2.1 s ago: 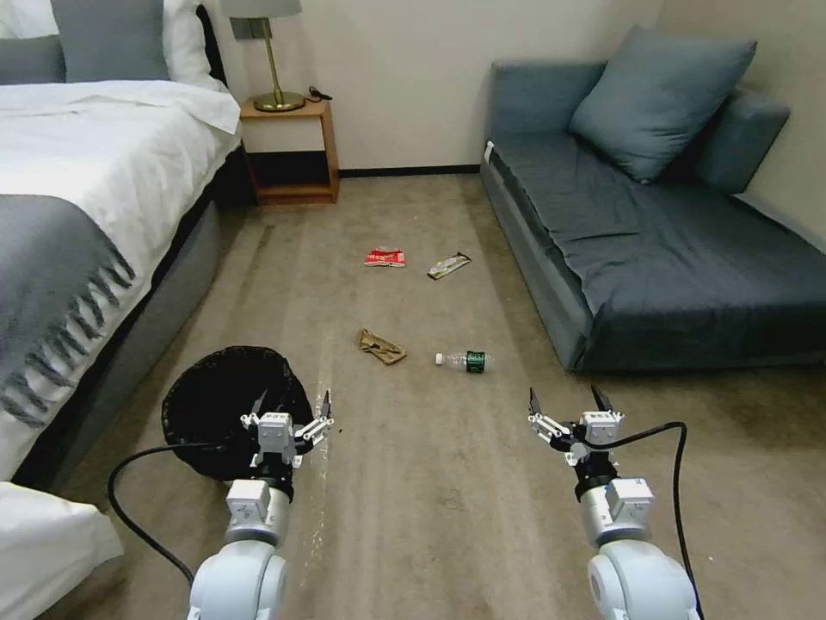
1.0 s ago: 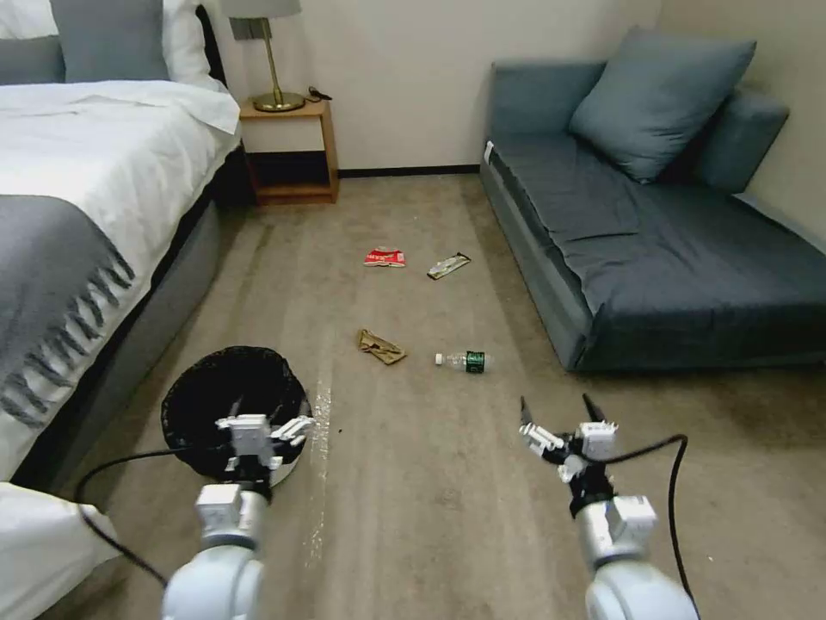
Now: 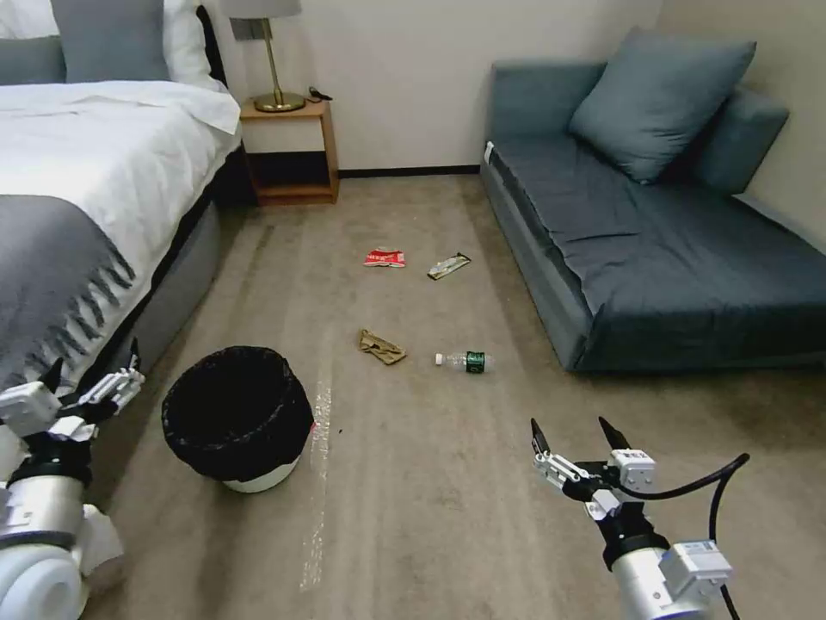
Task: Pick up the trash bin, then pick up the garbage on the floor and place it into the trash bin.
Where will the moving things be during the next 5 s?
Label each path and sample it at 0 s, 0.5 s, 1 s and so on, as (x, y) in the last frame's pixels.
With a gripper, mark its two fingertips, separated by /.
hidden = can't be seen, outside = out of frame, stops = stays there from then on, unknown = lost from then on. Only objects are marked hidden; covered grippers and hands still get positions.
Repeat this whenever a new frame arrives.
robot's left gripper: (67, 365)/(138, 344) (48, 397)/(117, 371) (39, 410)/(108, 383) (42, 419)/(107, 395) (128, 372)/(187, 363) (115, 382)/(174, 372) (131, 418)/(185, 402) (164, 437)/(211, 414) (184, 437)/(219, 417) (195, 435)/(208, 427) (174, 433)/(178, 431)
robot's right gripper: (601, 421)/(534, 422) (599, 425)/(534, 425) (595, 429)/(532, 429) (602, 434)/(539, 432) (607, 430)/(544, 427) (609, 432)/(545, 429) (613, 436)/(549, 433) (619, 432)/(554, 429) (615, 433)/(551, 430) stops

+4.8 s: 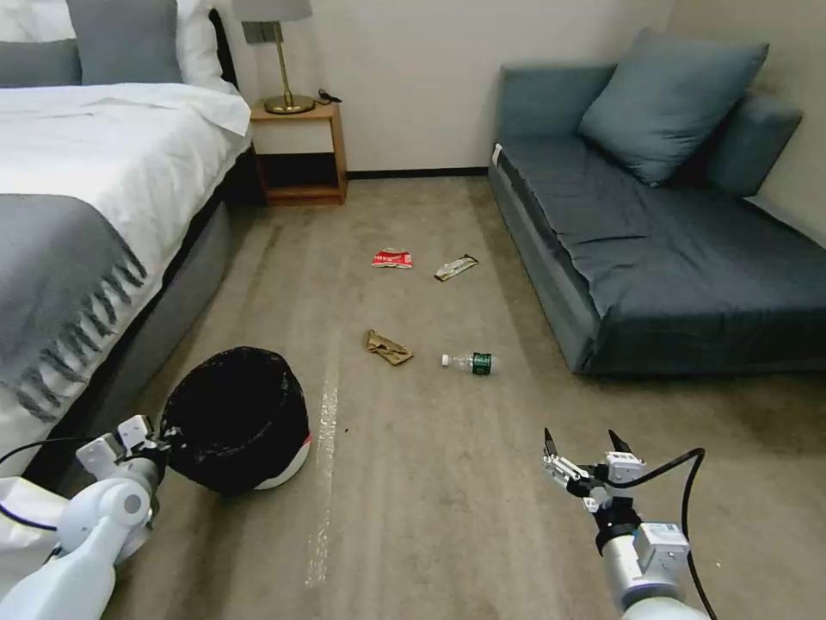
trash bin with black liner: (236, 420) (218, 421) (214, 412) (210, 404) (208, 402) (208, 404) (208, 406) (208, 410) stops
crumpled brown paper: (387, 347) (381, 346) (381, 346) (381, 346) (380, 352) (379, 360) (378, 369) (377, 386) (375, 404) (372, 422) (370, 444)
clear plastic bottle with green label: (471, 363) (465, 362) (465, 362) (465, 362) (465, 367) (466, 377) (467, 386) (470, 404) (472, 422) (474, 443) (477, 467)
red snack wrapper: (392, 258) (385, 258) (385, 258) (385, 258) (384, 261) (384, 266) (383, 271) (383, 280) (381, 290) (380, 300) (378, 311)
robot's left gripper: (184, 437)/(187, 435) (159, 410)/(162, 409) (146, 384)/(150, 383) (140, 380)/(144, 380) (137, 386)/(141, 385) (141, 388)/(145, 387) (142, 389)/(146, 389) (141, 394)/(145, 394) stops
robot's right gripper: (611, 434)/(547, 431) (605, 436)/(541, 433) (594, 429)/(531, 428) (562, 417)/(505, 423) (557, 419)/(500, 426) (556, 420)/(499, 427) (554, 424)/(497, 432) (549, 430)/(493, 439) (548, 434)/(492, 443) stops

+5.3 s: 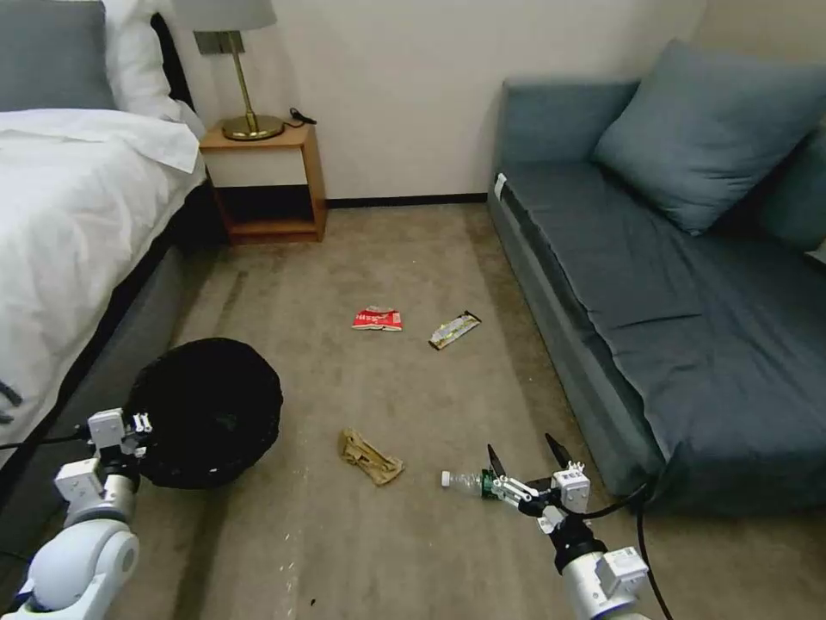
trash bin with black liner: (205, 413) (202, 413) (206, 423) (200, 431) (183, 433) (192, 421) (201, 433) (203, 439) (208, 436) (209, 415) (219, 417)
crumpled brown paper: (369, 459) (369, 471) (369, 474) (369, 474) (369, 474) (369, 474) (368, 467) (360, 443) (324, 372) (226, 394) (207, 398)
clear plastic bottle with green label: (480, 484) (483, 499) (484, 502) (484, 502) (484, 502) hidden hidden hidden (484, 502) stops
robot's left gripper: (139, 397)/(142, 396) (132, 395)/(136, 394) (141, 411)/(145, 410) (126, 417)/(130, 416) (112, 419)/(116, 418) (122, 406)/(126, 405) (137, 413)/(141, 412) (138, 422)/(142, 421) (143, 423)/(147, 422) (143, 400)/(147, 398) (156, 406)/(159, 405)
robot's right gripper: (547, 438)/(490, 448) (562, 393)/(506, 407) (502, 367)/(460, 397) (400, 375)/(368, 408) (371, 434)/(343, 473) (384, 451)/(363, 485) (377, 463)/(369, 476) (371, 457)/(371, 457) (341, 372)/(341, 372) (229, 399)/(229, 399) (224, 405)/(224, 405)

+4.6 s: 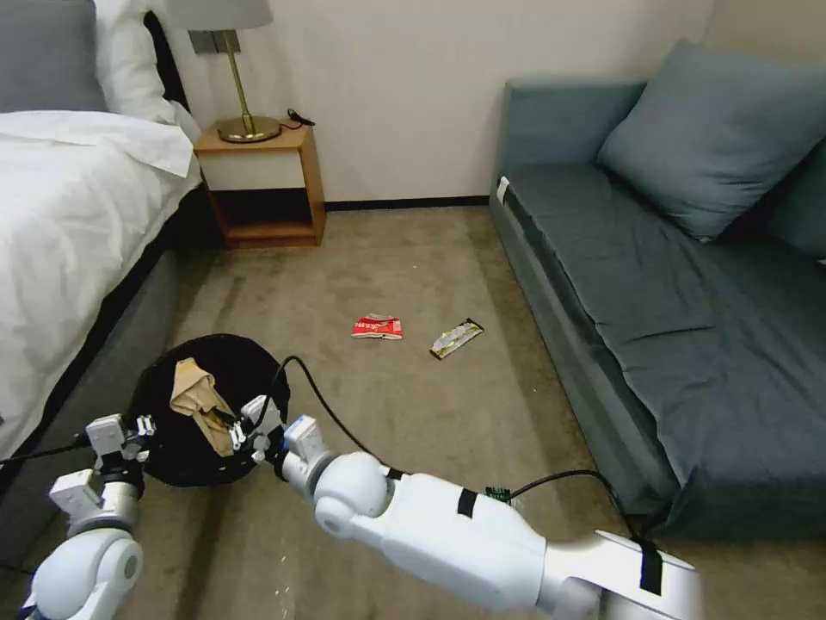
trash bin with black liner: (209, 411) (222, 419) (221, 422) (210, 424) (216, 426) (214, 425) (213, 424) (212, 424) (209, 424) (210, 422) (214, 419)
crumpled brown paper: (205, 404) (208, 397) (236, 420) (227, 426) (232, 428) (231, 425) (229, 423) stops
clear plastic bottle with green label: (484, 502) (484, 502) (484, 502) (484, 502) (484, 502) (482, 502) (481, 502) (479, 500) (477, 497) (443, 480) (358, 445)
robot's right gripper: (222, 413)/(222, 413) (229, 404)/(226, 406) (263, 396)/(231, 419) (364, 400)/(328, 440) (462, 449)/(439, 493) (499, 472)/(481, 517) (495, 480)/(478, 523) (491, 474)/(473, 516) (479, 488)/(470, 510) (473, 484)/(467, 495) (342, 386)/(333, 396)

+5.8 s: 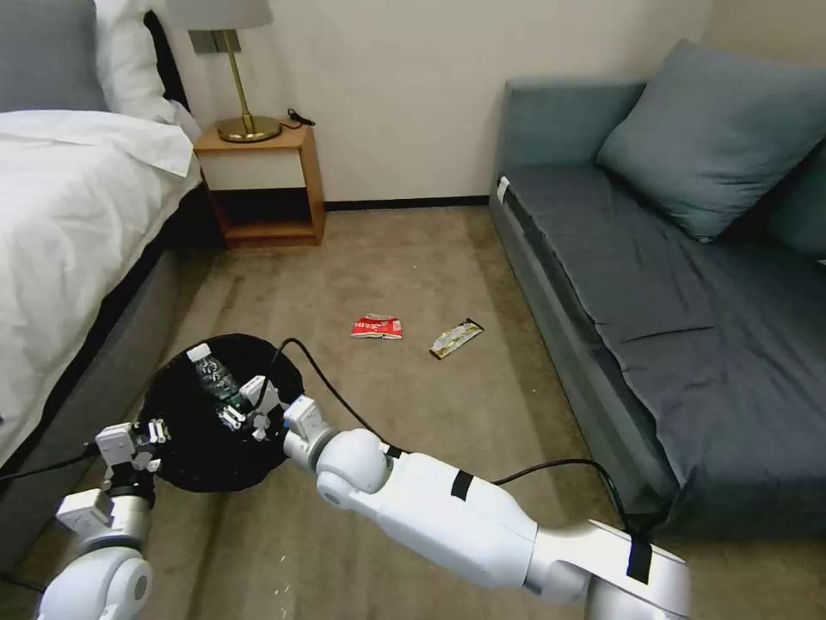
trash bin with black liner: (221, 413) (216, 414) (206, 412) (199, 414) (194, 422) (197, 426) (199, 427) (198, 429) (197, 431) stops
crumpled brown paper: (232, 412) (228, 410) (221, 406) (216, 408) (211, 413) (213, 418) (215, 419) (215, 421) (213, 423) (210, 425) (207, 426)
clear plastic bottle with green label: (223, 387) (225, 417) (222, 429) (220, 431) (217, 438) (221, 442) (222, 444) (223, 445) (221, 447) stops
red snack wrapper: (377, 328) (377, 328) (377, 328) (377, 329) (377, 329) (376, 337) (376, 345) (375, 357) (372, 371) (371, 387) (370, 408)
robot's left gripper: (156, 399)/(159, 398) (148, 400)/(152, 399) (139, 400)/(142, 399) (130, 405)/(134, 404) (125, 410)/(129, 409) (128, 414)/(132, 413) (131, 414)/(134, 413) (131, 417)/(134, 416) (130, 419)/(134, 418) (127, 423)/(131, 422) (122, 427)/(126, 426)
robot's right gripper: (225, 385)/(211, 396) (246, 389)/(207, 425) (269, 368)/(217, 403) (368, 349)/(325, 371) (413, 343)/(376, 365) (414, 348)/(378, 370) (420, 350)/(383, 373) (420, 354)/(383, 376) (417, 359)/(381, 383) (414, 361)/(379, 385) (410, 364)/(375, 388)

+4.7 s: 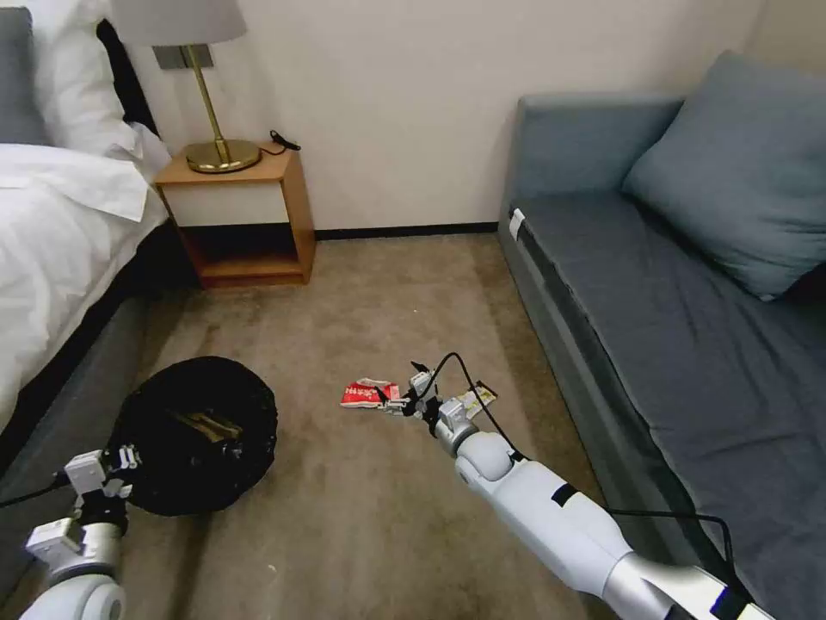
red snack wrapper: (370, 394) (370, 417) (369, 439) (368, 462) (365, 471) (365, 471) (365, 471) (364, 477) (351, 456) (283, 402) (240, 369)
robot's right gripper: (412, 363)/(376, 388) (409, 365)/(374, 389) (409, 368)/(374, 394) (401, 386)/(369, 415) (382, 402)/(359, 440) (376, 424)/(362, 466) (381, 441)/(371, 474) (378, 460)/(375, 472) (368, 453)/(368, 453) (318, 369)/(318, 370) (222, 394)/(222, 394)

